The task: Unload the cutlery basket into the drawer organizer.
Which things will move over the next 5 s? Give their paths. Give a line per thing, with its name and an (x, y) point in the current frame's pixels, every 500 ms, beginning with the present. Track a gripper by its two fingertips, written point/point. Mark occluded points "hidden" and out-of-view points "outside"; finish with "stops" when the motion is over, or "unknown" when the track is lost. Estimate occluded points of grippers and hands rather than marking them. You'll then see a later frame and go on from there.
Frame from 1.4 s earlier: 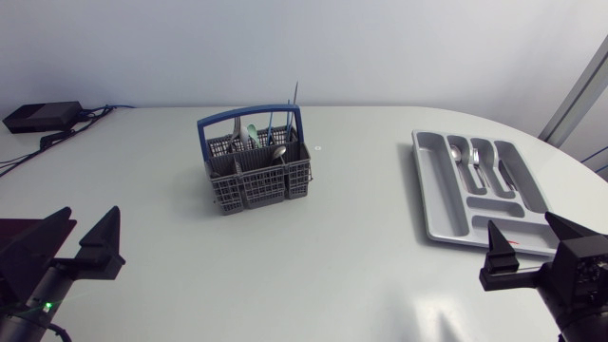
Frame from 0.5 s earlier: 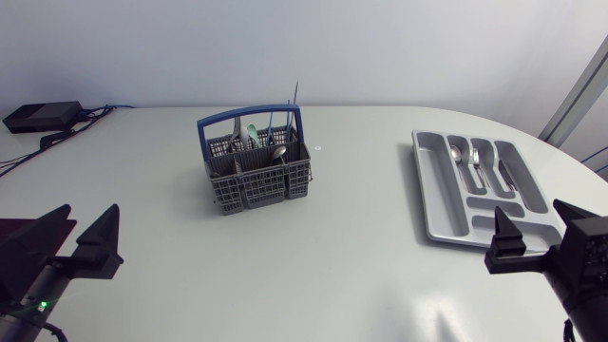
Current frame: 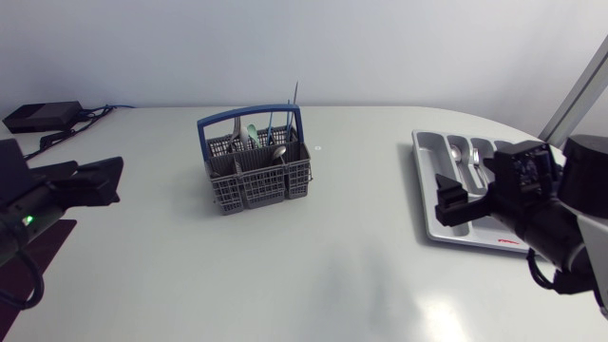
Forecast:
grey cutlery basket with blue handle: (257, 166) (257, 166) (257, 166) (256, 167) (267, 184) (289, 212) (294, 219) (294, 219) (294, 218) (291, 208) (287, 208)
metal teaspoon: (223, 187) (223, 187) (223, 187) (222, 188) (232, 207) (251, 240) (256, 247) (256, 247) (256, 246) (247, 231) (243, 226)
metal teaspoon: (273, 161) (273, 161) (273, 161) (271, 163) (282, 179) (306, 205) (313, 210) (313, 210) (315, 210) (311, 208) (308, 210)
robot's left gripper: (78, 162)/(127, 158) (147, 156)/(186, 166) (157, 145)/(194, 156) (156, 140)/(193, 150) (156, 144)/(193, 154) (161, 169)/(198, 189) (204, 201)/(233, 232) (208, 210)/(216, 217) (234, 211)/(234, 211) (236, 193)/(236, 193) (220, 169)/(230, 177)
robot's right gripper: (432, 178)/(482, 162) (352, 158)/(390, 140) (299, 135)/(327, 121) (290, 131)/(299, 125) (305, 141)/(308, 140) (340, 172)/(346, 168) (380, 191)/(399, 182) (386, 201)/(391, 198) (362, 206)/(366, 204) (353, 216)/(357, 213) (351, 220)/(362, 212)

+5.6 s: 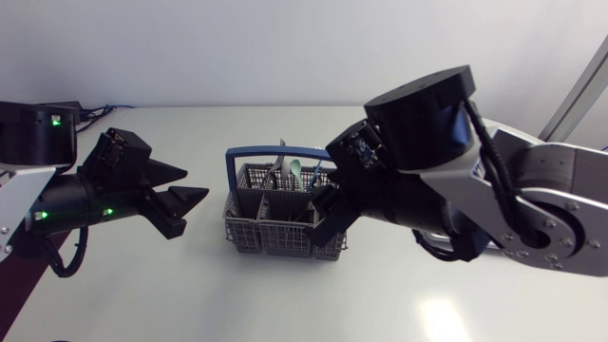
robot's left gripper: (188, 172)/(211, 192) (203, 184)/(225, 211) (250, 186)/(271, 218) (226, 170)/(250, 198) (195, 182)/(218, 205) (192, 194)/(211, 219) (192, 199)/(211, 224) (193, 199)/(212, 224) (195, 200)/(213, 225) (199, 200)/(217, 226) (210, 202)/(227, 230)
robot's right gripper: (311, 195)/(330, 179) (313, 205)/(331, 192) (325, 203)/(344, 193) (311, 220)/(329, 208) (259, 213)/(277, 201) (230, 211)/(248, 200) (229, 215)/(244, 204) (232, 214)/(241, 208) (234, 213)/(237, 211) (228, 189)/(230, 188) (276, 144)/(278, 143)

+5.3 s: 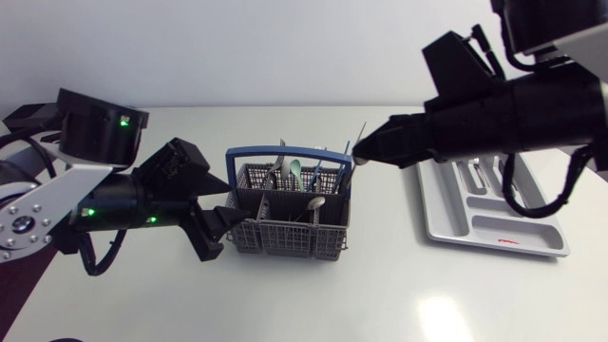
metal teaspoon: (351, 172) (461, 194) (530, 223) (539, 239) hidden hidden hidden hidden hidden hidden hidden
metal teaspoon: (308, 210) (308, 210) (308, 210) (308, 210) hidden hidden hidden hidden hidden hidden (297, 161)
robot's left gripper: (231, 188)/(250, 217) (268, 189)/(288, 219) (277, 190)/(297, 220) (285, 190)/(304, 220) (293, 194)/(313, 221) (316, 199)/(329, 218) (318, 200)/(327, 213) (317, 199)/(321, 205) (312, 193)/(313, 194) (307, 193)/(307, 193) (299, 151)/(299, 151)
robot's right gripper: (351, 154)/(353, 154) (465, 176)/(467, 176) (520, 212)/(523, 211) (521, 226)/(524, 226) (499, 232)/(532, 230) (491, 236)/(527, 234) (489, 236)/(526, 234) (488, 236)/(525, 234) (490, 235)/(528, 232) (487, 240)/(529, 237) (475, 225)/(516, 218)

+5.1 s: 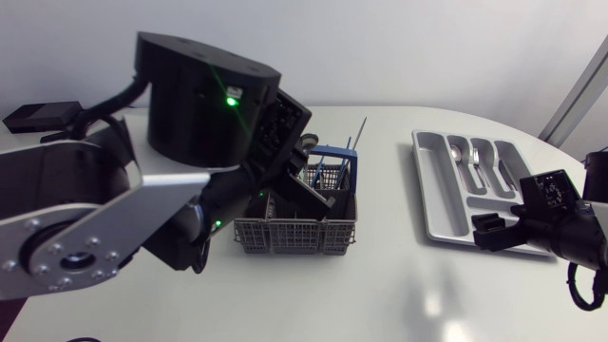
metal teaspoon: (297, 161) (335, 143) (352, 166) (357, 165) (360, 164) (381, 173) (432, 193) (482, 214) (510, 225) (522, 228) (518, 236)
robot's left gripper: (302, 141)/(302, 141) (334, 120)/(334, 120) (343, 135)/(343, 135) (346, 133)/(346, 133) (347, 133)/(347, 133) (345, 123)/(363, 126) (298, 89)/(321, 93) (250, 120)/(270, 128) (229, 140)/(249, 148) (218, 146)/(238, 155) (209, 155)/(228, 164)
robot's right gripper: (469, 221)/(511, 213) (418, 194)/(457, 177) (358, 174)/(392, 158) (348, 159)/(365, 152) (352, 154)/(356, 153) (355, 169)/(357, 168) (414, 171)/(416, 170) (474, 208)/(476, 206) (506, 228)/(506, 226) (516, 234)/(516, 232) (512, 238)/(514, 230)

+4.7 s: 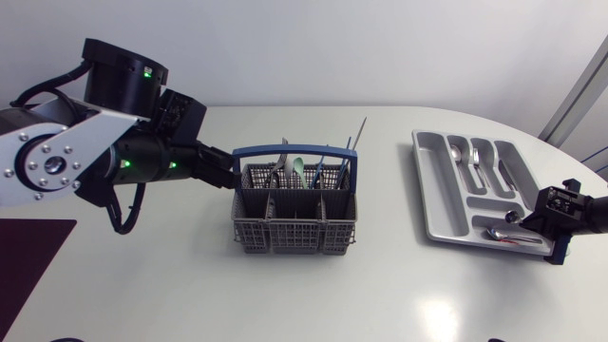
grey cutlery basket with blue handle: (295, 205) (295, 205) (295, 205) (295, 205) (296, 207) (295, 218) (295, 231) (295, 231) (295, 229) (292, 223) (292, 223)
metal teaspoon: (526, 230) (512, 239) (512, 236) (512, 236) hidden hidden (512, 236) hidden (512, 236) stops
robot's left gripper: (216, 152)/(236, 161) (204, 162)/(223, 171) (185, 158)/(201, 163) (232, 144)/(236, 145) (256, 157)/(256, 157) (261, 194)/(261, 194) (269, 221)/(270, 221) (225, 253)/(225, 253) (243, 273)/(243, 273) (268, 281)/(268, 281) (216, 230)/(216, 230)
robot's right gripper: (518, 229)/(518, 227) (511, 242)/(515, 228) (452, 216)/(460, 198) (367, 218)/(370, 214) (341, 231)/(341, 231) (352, 214)/(352, 214) (351, 194)/(351, 194) (361, 203)/(361, 203) (338, 201)/(338, 201) (318, 177)/(318, 177) (360, 199)/(360, 199)

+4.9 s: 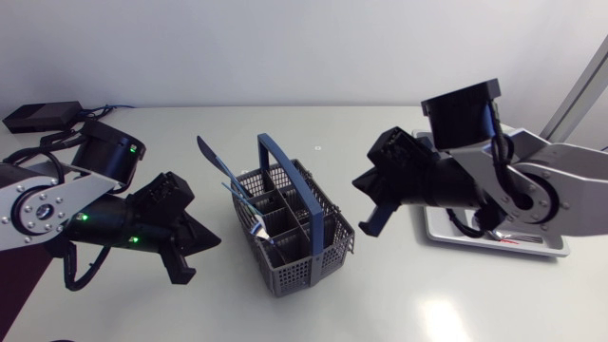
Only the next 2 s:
grey cutlery basket with blue handle: (292, 223) (292, 223) (292, 219) (293, 210) (292, 202)
robot's left gripper: (220, 242)/(220, 242) (221, 187)/(222, 187) (244, 179)/(244, 179) (237, 192)/(237, 192) (234, 205)/(234, 205)
robot's right gripper: (354, 187)/(354, 187) (360, 241)/(360, 241) (339, 257)/(339, 257) (351, 217)/(351, 217) (352, 183)/(352, 183)

